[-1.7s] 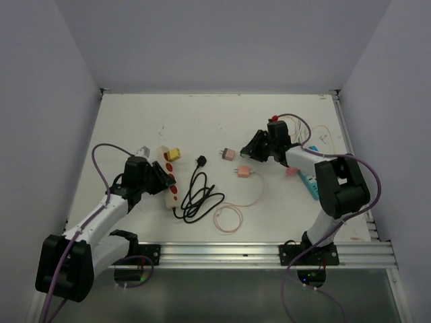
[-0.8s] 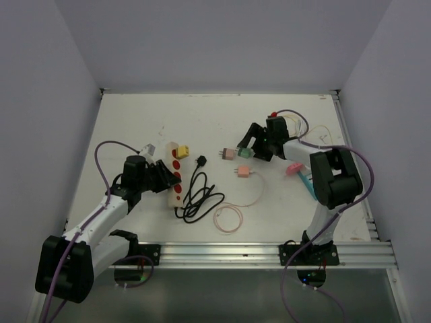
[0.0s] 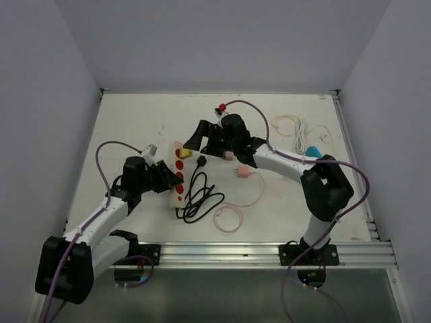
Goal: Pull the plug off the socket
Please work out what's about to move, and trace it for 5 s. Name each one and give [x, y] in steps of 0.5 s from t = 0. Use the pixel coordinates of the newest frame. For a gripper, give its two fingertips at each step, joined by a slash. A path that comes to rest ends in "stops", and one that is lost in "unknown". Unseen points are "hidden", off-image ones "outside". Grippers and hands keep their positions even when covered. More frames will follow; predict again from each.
cream power strip with red sockets: [176, 175] [178, 174] [178, 176] [177, 183] [179, 184] [183, 185] [185, 183] [186, 179] [175, 173] [159, 169] [163, 165]
yellow plug: [186, 153] [187, 152] [187, 154] [185, 160] [188, 161] [193, 163] [196, 161] [199, 157] [213, 150] [237, 143] [234, 140]
robot's left gripper: [177, 182]/[182, 180] [178, 181]/[183, 180] [178, 182]/[184, 180] [178, 181]/[186, 179] [178, 184]/[183, 182] [182, 183]/[188, 181] [184, 181]/[189, 179] [185, 177]/[191, 175] [155, 183]/[161, 179] [156, 168]/[162, 164] [158, 157]/[164, 155]
robot's right gripper: [185, 146]/[201, 150] [180, 154]/[190, 156] [181, 155]/[186, 156] [178, 163]/[183, 164] [180, 166]/[185, 166] [188, 164]/[193, 165] [190, 162]/[195, 163] [193, 157]/[198, 159] [211, 158]/[215, 159] [233, 144]/[237, 147] [224, 137]/[228, 140]

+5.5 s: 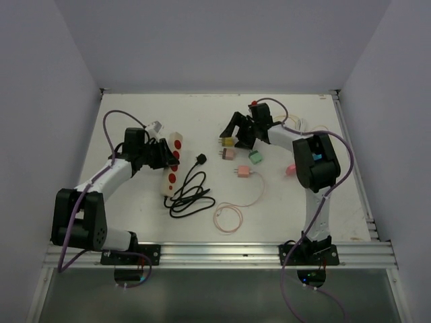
cream power strip with red sockets: [172, 164] [174, 176] [174, 176] [174, 176] [161, 167] [132, 145] stops
black power cord: [190, 192] [189, 192] [189, 192] [189, 192] [179, 177] [155, 148] stops
teal power strip: hidden [311, 181] [311, 181] [311, 181] [311, 181] [311, 181] [311, 181] [311, 181] [307, 178] [296, 172] [291, 172]
white cube socket adapter: hidden [306, 164] [306, 164] [306, 164] [306, 164] [306, 164] [306, 164] [306, 164] [303, 160] [293, 153] [290, 152]
flat pink plug: [294, 169] [294, 169] [294, 169] [294, 169] [294, 169] [294, 169] [294, 169] [294, 169] [290, 166] [280, 158] [275, 155]
flat blue plug: [314, 155] hidden hidden [314, 155] hidden hidden [314, 155] [314, 155] [310, 152] [300, 146] [295, 145]
robot's left gripper: [173, 163]/[179, 162] [172, 168]/[187, 167] [176, 164]/[197, 170] [187, 191]/[201, 199] [176, 174]/[177, 175] [148, 141]/[159, 142] [144, 133]/[168, 132] [142, 147]/[166, 146] stops
robot's right gripper: [221, 137]/[235, 145] [231, 125]/[249, 130] [247, 136]/[267, 135] [260, 144]/[282, 142] [265, 146]/[288, 143] [273, 146]/[298, 146] [306, 159]/[329, 170] [314, 172]/[329, 190] [312, 169]/[326, 186] [281, 165]/[296, 177] [280, 170]/[300, 179]

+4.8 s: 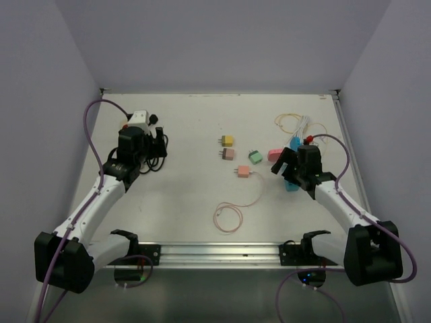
yellow plug: [227, 141] [227, 141] [227, 141] [227, 141] [227, 141] [227, 141] [225, 142] [218, 145] [215, 147] hidden hidden
teal power strip: [291, 172] [291, 172] [289, 170] [282, 164] [276, 156] [268, 145] [244, 134] [204, 134] [187, 149] [186, 166] [184, 171]
white cube socket adapter: [290, 152] [290, 152] [289, 150] [284, 145] [275, 139] [266, 131] [241, 122] [200, 123] [184, 137] [187, 151] [185, 155]
flat pink plug: [275, 155] [275, 155] [275, 152] [271, 144] [262, 137] [253, 129] [228, 121] [187, 125] [169, 139] [171, 149] [169, 152]
flat blue plug: [295, 145] [295, 145] [293, 143] [288, 136] [279, 126] [270, 117] [242, 107] [197, 109] [181, 123] [186, 134] [184, 139]
bundled white cord: [300, 130] [300, 130] [302, 129] [304, 128] hidden hidden [258, 136] [220, 134] [204, 139] hidden hidden
thin yellow cable: [295, 125] [295, 125] [296, 124] [297, 123] [292, 121] [285, 120] hidden [230, 113] [219, 120] [209, 129] [206, 131]
robot's left gripper: [141, 145]/[164, 144] [141, 145]/[164, 144] [141, 145]/[164, 144] [142, 146]/[165, 145] [144, 147]/[166, 146] [146, 148]/[168, 148] [148, 149]/[170, 149] [148, 150]/[170, 148] [153, 176]/[171, 165] [168, 181]/[181, 167] [173, 178]/[183, 165]
robot's right gripper: [273, 168]/[291, 177] [281, 175]/[301, 183] [278, 177]/[296, 184] [275, 176]/[287, 180] [273, 156]/[285, 159] [264, 142]/[275, 145] [245, 110]/[256, 113] [203, 117]/[213, 117] [188, 153]/[199, 152] [188, 171]/[198, 170] [185, 176]/[195, 175]

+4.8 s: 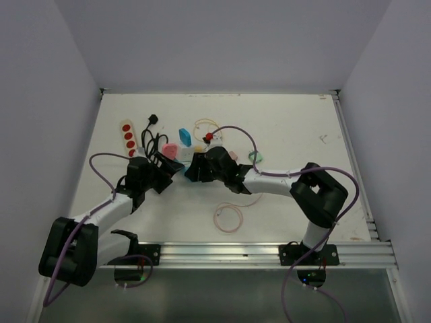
teal power strip: [184, 170] [184, 174] [185, 180] [183, 182] [181, 183] [181, 182] stops
white cube socket adapter: [185, 153] [183, 158] [184, 162] stops
flat blue plug: [185, 137] [183, 141] [184, 146] [190, 150] [192, 154] [195, 155] [208, 150] [250, 141] [279, 153] [277, 155] [275, 156]
orange-yellow charger with cable: [199, 151] [196, 154] [196, 157] hidden [197, 164] stops
thin yellow cable: [207, 131] [205, 131] [203, 135] [202, 136] [202, 137] stops
robot's left gripper: [172, 179]/[183, 165] [176, 178]/[184, 167] [178, 177]/[182, 171] [175, 176]/[181, 174] [175, 177]/[181, 175] stops
robot's right gripper: [186, 175]/[196, 173] [183, 180]/[193, 178] [182, 186]/[194, 183] [186, 167]/[203, 164] [186, 152]/[201, 152] [192, 155]/[195, 155] [202, 148]/[205, 148] [244, 139]/[247, 140] [276, 150]/[278, 152] [270, 148]/[281, 159] [250, 144]/[266, 150]

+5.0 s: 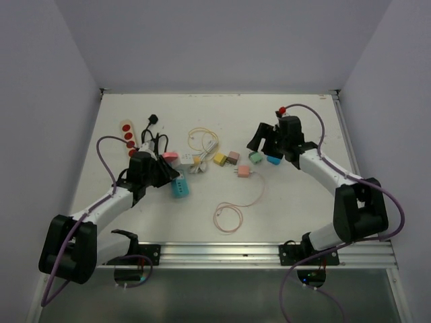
teal power strip: [178, 181] [174, 184] [174, 184] [174, 184] [179, 183] [200, 178] [208, 182] [211, 183] [211, 184] [209, 184] [211, 181]
white cube socket adapter: [185, 161] [171, 165] [171, 166] hidden hidden [193, 158] [199, 161] [200, 163] [199, 166] [197, 166] [200, 162]
flat pink plug: [170, 157] [156, 167] [155, 169] [155, 169] [159, 168] [179, 164] [186, 170] [189, 170] [188, 172] [186, 173] [183, 175]
orange-yellow charger with cable: [196, 161] [185, 164] [185, 164] hidden [187, 164] hidden hidden hidden [210, 157] [209, 157] [211, 154]
bundled white cord: [204, 157] [202, 157] [202, 157] [202, 156] [205, 154] [219, 146] [224, 143] hidden hidden hidden hidden
thin yellow cable: [203, 140] [203, 140] [203, 140] [203, 140] [204, 140] [215, 137] [215, 137] [214, 137] [213, 137] stops
robot's left gripper: [172, 177]/[178, 174] [163, 184]/[178, 175] [145, 167]/[163, 157] [126, 173]/[143, 159] [131, 177]/[149, 164] [150, 182]/[164, 170] [167, 165]/[184, 164] [177, 163]/[191, 169] [184, 171]/[193, 175] [187, 173]/[190, 174] [183, 174]/[186, 175]
robot's right gripper: [249, 146]/[264, 150] [235, 158]/[252, 160] [196, 179]/[216, 172] [169, 192]/[189, 182] [172, 193]/[186, 186] [196, 187]/[206, 182] [208, 189]/[218, 183] [213, 189]/[222, 183] [211, 189]/[219, 183] [210, 187]/[219, 182] [209, 186]/[218, 181]

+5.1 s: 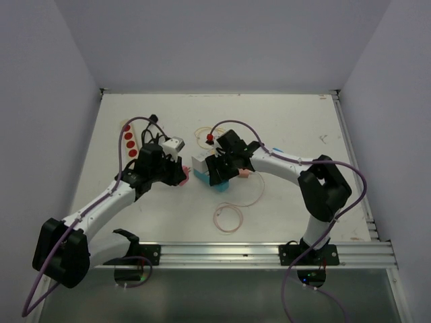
teal power strip: [211, 180] [225, 173] [226, 185] [218, 192] [208, 193] [188, 194] [186, 193] [186, 193] [185, 193] [185, 190] [185, 187]
white cube socket adapter: [201, 161] [219, 154] [220, 163] [211, 171] [206, 172] hidden [185, 176] [185, 176] hidden hidden hidden
flat pink plug: [182, 176] [185, 166] [190, 147] [198, 142] [197, 142] [191, 142] stops
orange-yellow charger with cable: [212, 153] hidden hidden hidden hidden hidden hidden [199, 175] [198, 174] [200, 172] hidden
bundled white cord: hidden [244, 141] [239, 145] [229, 150] [223, 152] [215, 154] stops
thin yellow cable: [211, 137] [239, 134] [235, 136] [227, 138] [222, 139] [217, 139] [215, 139] [215, 139] [215, 139] [218, 139] hidden
robot's left gripper: [183, 175]/[186, 176] [181, 173]/[184, 174] [189, 145]/[192, 145] [195, 141]/[205, 138] [172, 134]/[189, 126] [141, 153]/[162, 143] [144, 174]/[166, 165] [169, 195]/[192, 192] [174, 200]/[192, 198] [179, 194]/[191, 195] [181, 190]/[192, 192]
robot's right gripper: [212, 183]/[222, 179] [223, 179]/[233, 176] [224, 192]/[234, 188] [216, 200]/[226, 195] [207, 200]/[218, 197] [176, 197]/[194, 192] [177, 183]/[198, 176] [218, 165]/[240, 162] [217, 169]/[236, 164] [207, 171]/[220, 163] [196, 174]/[205, 165]

